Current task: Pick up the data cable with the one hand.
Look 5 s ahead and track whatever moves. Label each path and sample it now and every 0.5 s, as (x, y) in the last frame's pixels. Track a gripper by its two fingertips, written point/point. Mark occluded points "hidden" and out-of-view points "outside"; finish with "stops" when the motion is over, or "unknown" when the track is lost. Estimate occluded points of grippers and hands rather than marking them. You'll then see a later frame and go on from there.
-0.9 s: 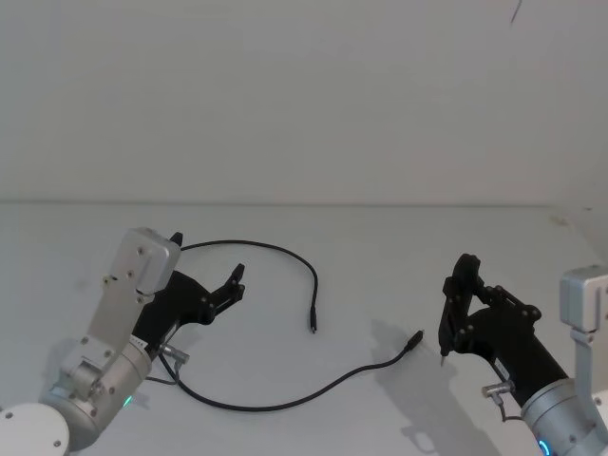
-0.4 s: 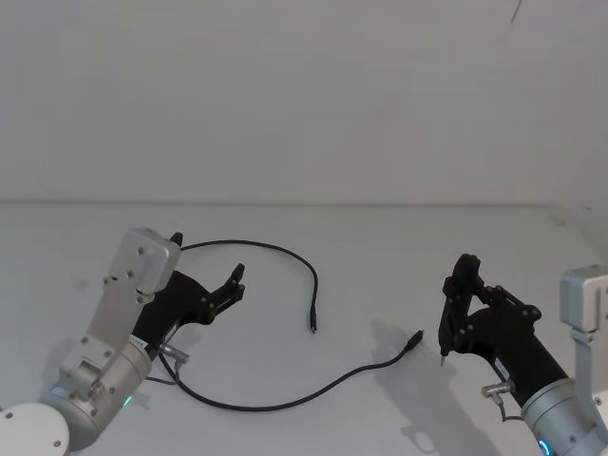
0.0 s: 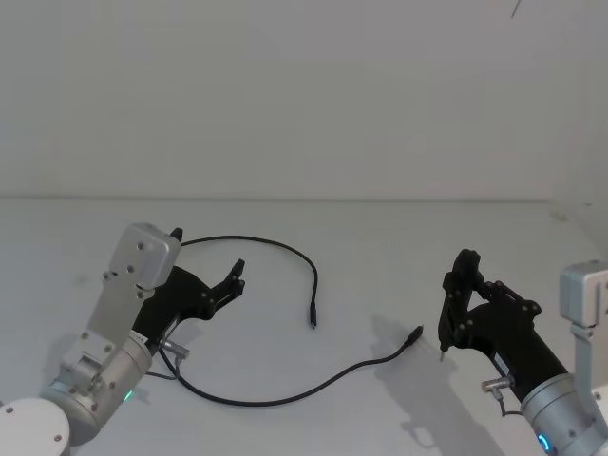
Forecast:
robot's left gripper: (182, 232)/(242, 265) (183, 232)/(243, 265) (203, 238)/(259, 277) (238, 263)/(285, 312) (275, 297)/(317, 349) (308, 316)/(350, 367) (327, 325)/(369, 373) (343, 337)/(383, 381) (356, 350)/(378, 374) (364, 361)/(368, 365) (368, 357)/(371, 360)

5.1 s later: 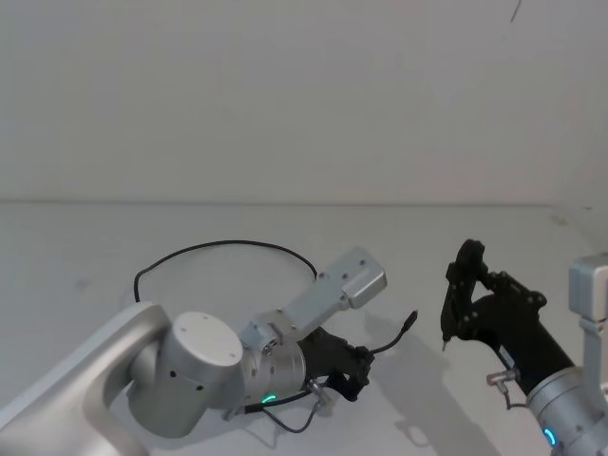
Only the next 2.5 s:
black data cable: (262, 327) (257, 316) (253, 308) stops
black test pen: (460, 291) (471, 242) (479, 203) (477, 195) (467, 197) (458, 198)
robot's left gripper: (370, 352)/(373, 356) (362, 322)/(365, 326) (347, 314)/(349, 319) (341, 314)/(343, 319) stops
robot's right gripper: (455, 262)/(473, 257) (468, 214)/(487, 208) (477, 175)/(497, 170) (475, 168)/(494, 164) (464, 174)/(482, 170) (455, 170)/(473, 166)

